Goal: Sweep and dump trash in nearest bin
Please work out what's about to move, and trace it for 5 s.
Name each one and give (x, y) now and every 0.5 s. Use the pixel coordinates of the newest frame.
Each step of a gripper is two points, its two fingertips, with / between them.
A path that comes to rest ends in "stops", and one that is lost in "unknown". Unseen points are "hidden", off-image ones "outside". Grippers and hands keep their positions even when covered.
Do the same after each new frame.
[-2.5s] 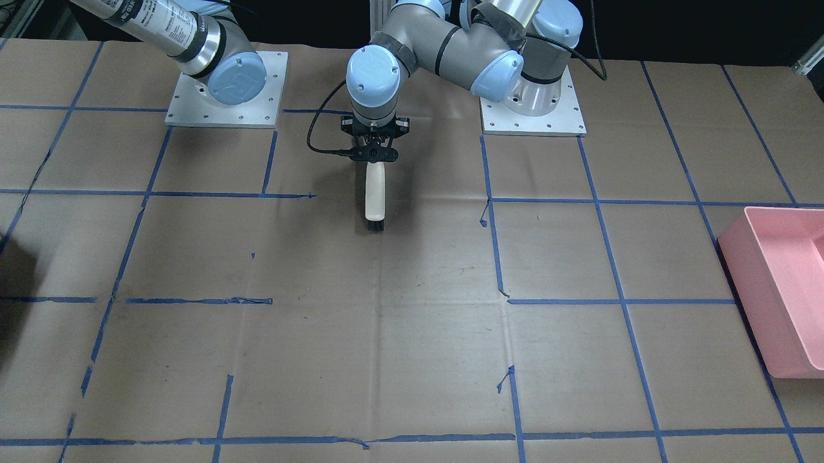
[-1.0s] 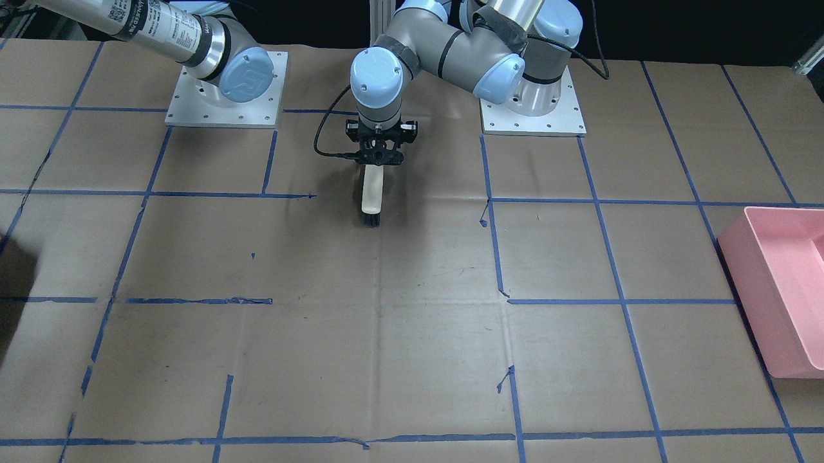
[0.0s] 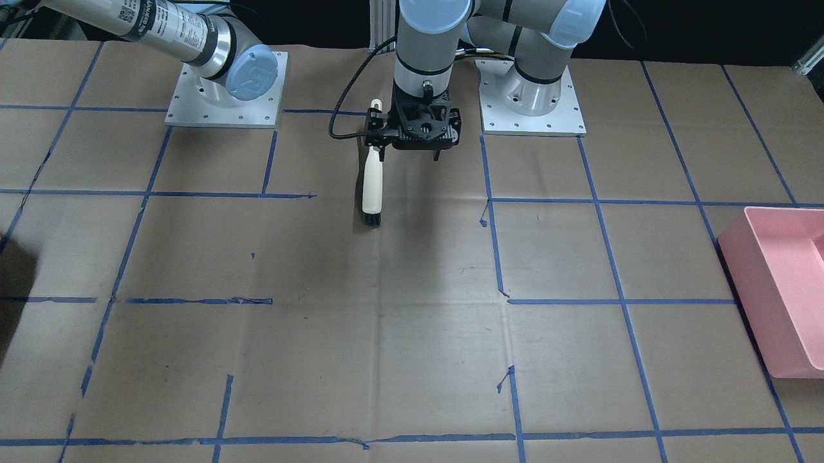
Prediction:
white dustpan: hidden hidden hidden hidden hidden hidden hidden hidden (18, 183) (68, 227) (126, 269)
robot's left gripper: (434, 159)/(385, 159) (502, 172)/(445, 169) (572, 165)/(513, 165) (582, 139)/(523, 140) (577, 140)/(519, 140) (572, 143)/(515, 141) (571, 142)/(515, 139) (574, 134)/(517, 132) (583, 122)/(524, 120) (583, 113)/(524, 111) (582, 113)/(524, 112)
robot's right gripper: outside outside outside outside outside outside outside outside outside (5, 157)/outside (118, 188)/(94, 194)

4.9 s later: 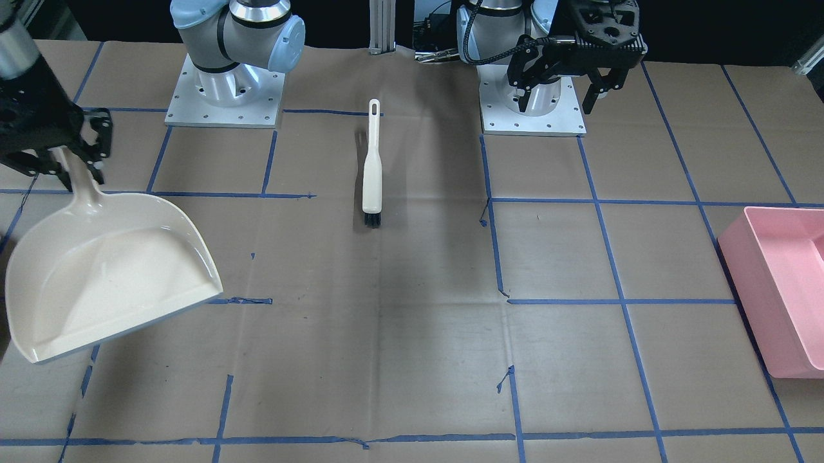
white dustpan: (108, 264) (205, 295) (295, 325) (321, 340) (347, 354) (366, 364) (373, 366) stops
robot's left gripper: (582, 113)/(524, 111) (590, 127)/(530, 125) (599, 142)/(536, 139) (591, 151)/(530, 148) (588, 166)/(527, 163) stops
robot's right gripper: (100, 183)/(76, 189) (199, 214)/(176, 219) (296, 243)/(275, 246) (359, 274)/(340, 277) (367, 296)/(349, 298) (371, 305)/(354, 306) (380, 303)/(362, 304) (381, 303)/(363, 304) (392, 302)/(342, 304) (360, 285)/(304, 288) (259, 223)/(194, 229)

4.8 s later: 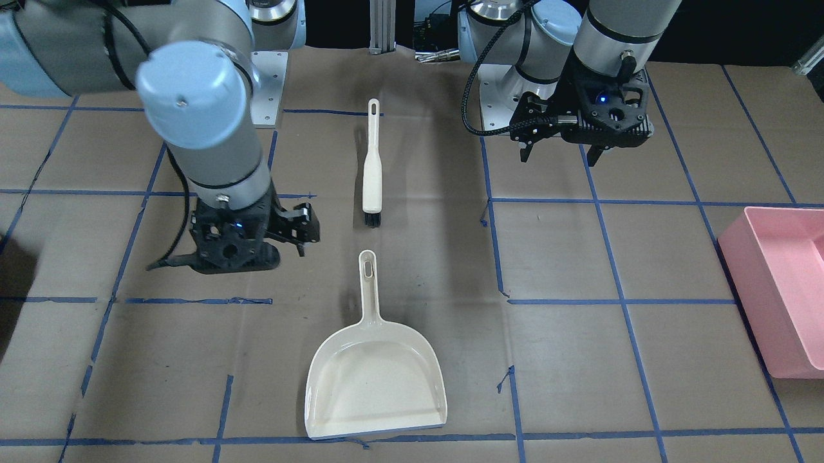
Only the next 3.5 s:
robot's right gripper: (306, 254)/(244, 259) (228, 189)/(163, 196) (200, 144)/(134, 148) (202, 146)/(135, 147) (217, 162)/(148, 166) stops

